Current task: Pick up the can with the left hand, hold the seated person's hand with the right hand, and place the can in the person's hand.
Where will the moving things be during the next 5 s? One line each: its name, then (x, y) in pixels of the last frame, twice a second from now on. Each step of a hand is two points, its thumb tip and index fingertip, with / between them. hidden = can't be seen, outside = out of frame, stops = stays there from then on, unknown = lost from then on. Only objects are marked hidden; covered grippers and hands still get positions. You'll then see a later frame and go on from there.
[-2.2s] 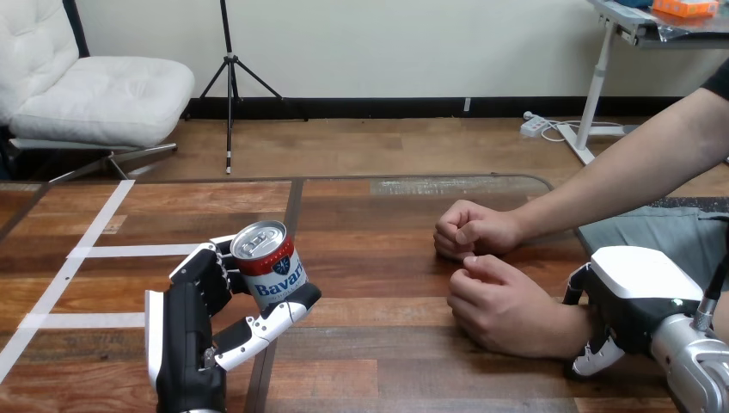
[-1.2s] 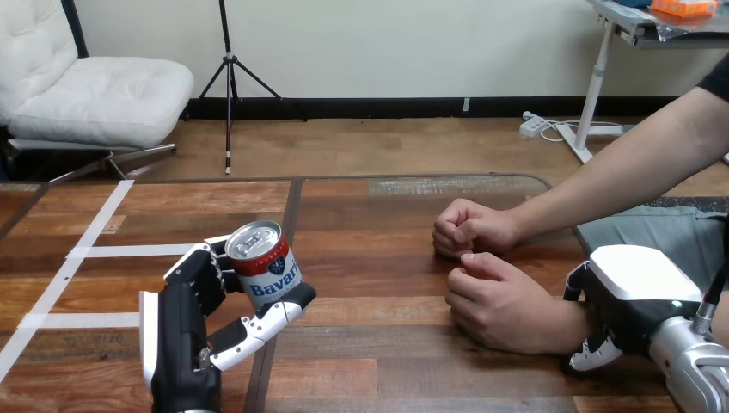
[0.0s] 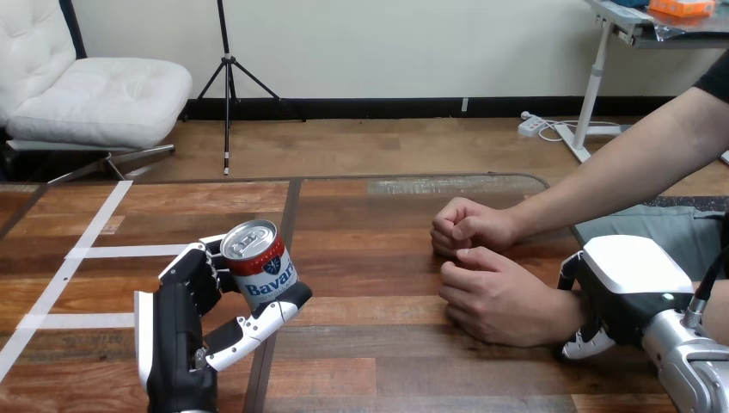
Bavaria drink can: (261, 269) (260, 271) (259, 272) (259, 275) (261, 275) (263, 275) (263, 275) (263, 275) (268, 275) (296, 263) (324, 251)
left robot hand: (308, 290)/(259, 241) (307, 292)/(258, 242) (305, 294)/(257, 244) (306, 295)/(257, 245) (307, 296)/(258, 245) (309, 296)/(260, 246) (310, 297)/(261, 246) (311, 297)/(262, 246) (314, 297)/(267, 245) (339, 288)/(292, 232) (364, 279)/(318, 219)
right robot hand: (563, 354)/(563, 294) (561, 350)/(562, 291) (560, 349)/(562, 289) (560, 348)/(562, 289) (560, 348)/(562, 289) (561, 346)/(563, 285) (561, 341)/(564, 278) (560, 335)/(564, 272) (562, 331)/(565, 266) (558, 330)/(561, 264) (555, 330)/(558, 262)
human hand on the left: (458, 253)/(444, 280) (456, 252)/(441, 277) (455, 251)/(439, 276) (454, 251)/(439, 275) (454, 251)/(439, 275) (452, 247)/(437, 271) (449, 240)/(434, 264) (447, 233)/(431, 256) (442, 232)/(427, 253) (437, 235)/(415, 260) (431, 238)/(403, 266)

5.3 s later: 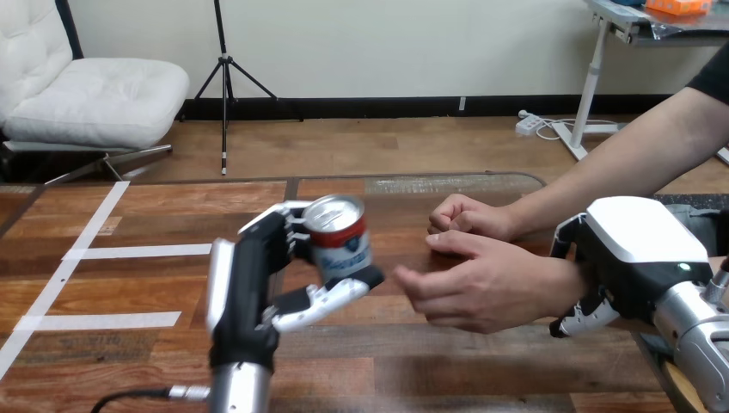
Bavaria drink can: (341, 244) (372, 225) (399, 208) (408, 201) (406, 199) (403, 197) (400, 195) (400, 197) (400, 200) stops
left robot hand: (379, 274)/(334, 211) (409, 257)/(367, 191) (435, 242)/(395, 173) (445, 236)/(404, 165) (443, 234)/(402, 163) (440, 232)/(398, 161) (437, 230)/(394, 159) (438, 231)/(394, 160) (439, 234)/(394, 164) stops
right robot hand: (554, 330)/(556, 261) (550, 325)/(551, 255) (544, 321)/(541, 247) (538, 317)/(532, 239) (531, 310)/(524, 231) (524, 302)/(515, 223) (517, 295)/(505, 215) (515, 294)/(503, 213) (514, 296)/(501, 215) stops
human hand on the left: (428, 240)/(395, 270) (423, 224)/(380, 296) (431, 214)/(364, 293) (435, 207)/(371, 271) (432, 201)/(378, 255) (427, 199)/(373, 244) (423, 196)/(368, 234) (424, 196)/(368, 232) (424, 199)/(369, 233) stops

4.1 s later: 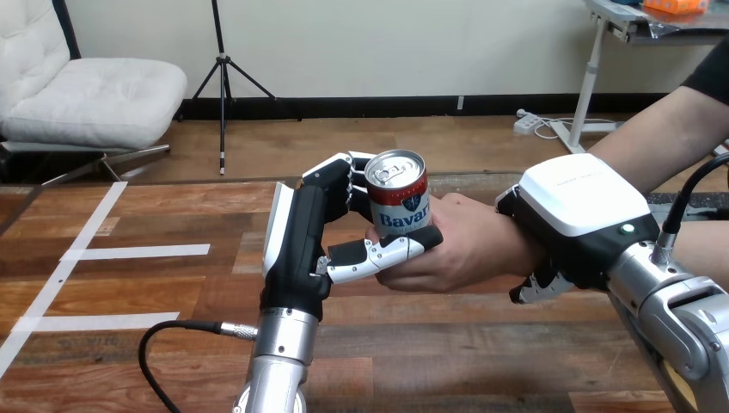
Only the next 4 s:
Bavaria drink can: (400, 201) (400, 203) (400, 204) (413, 198) (418, 185) (418, 188) (419, 191) (419, 193) (421, 197)
left robot hand: (439, 235)/(394, 164) (437, 236)/(395, 167) (436, 236)/(395, 169) (444, 252)/(402, 159) (465, 257)/(396, 144) (466, 258)/(399, 144) (468, 258)/(401, 144) stops
right robot hand: (514, 297)/(501, 216) (515, 299)/(502, 218) (516, 301)/(502, 221) (521, 307)/(506, 226) (522, 308)/(502, 221) (523, 310)/(498, 219) (523, 311)/(494, 217) (524, 313)/(490, 214) (527, 316)/(485, 206)
human hand on the left: (424, 200)/(369, 234) (423, 202)/(370, 235) (423, 204)/(371, 236) (431, 208)/(378, 223) (437, 195)/(383, 206) (438, 198)/(383, 209) (439, 200)/(384, 212) stops

